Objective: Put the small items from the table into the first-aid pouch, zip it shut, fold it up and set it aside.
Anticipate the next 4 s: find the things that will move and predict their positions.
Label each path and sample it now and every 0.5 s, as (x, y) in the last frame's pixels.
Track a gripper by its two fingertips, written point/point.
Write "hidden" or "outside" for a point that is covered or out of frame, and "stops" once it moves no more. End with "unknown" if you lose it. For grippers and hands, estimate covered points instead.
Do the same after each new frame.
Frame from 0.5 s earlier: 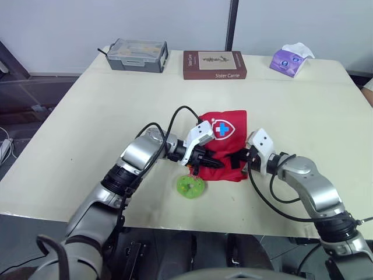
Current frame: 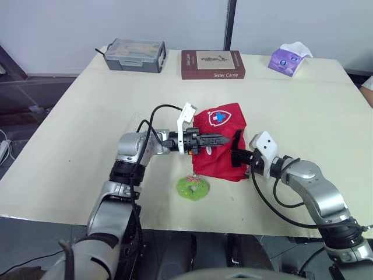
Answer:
red first-aid pouch with green donut zipper pull: (219, 143) (217, 144) (215, 144) (219, 147) (222, 148) (218, 148) (214, 147) (254, 151) (318, 157)
left gripper: (229, 139)/(230, 141) (229, 132)/(229, 133) (229, 124)/(229, 126) (237, 133)/(237, 135) (235, 144)/(236, 149) (210, 141)/(213, 154) (185, 138)/(190, 160) (199, 135)/(203, 161) (228, 132)/(231, 163)
right gripper: (241, 129)/(230, 152) (236, 143)/(230, 157) (232, 156)/(230, 163) (242, 163)/(241, 168) (250, 162)/(248, 168) (238, 159)/(237, 163) (226, 155)/(227, 158) (266, 157)/(267, 160) (332, 161)/(334, 164)

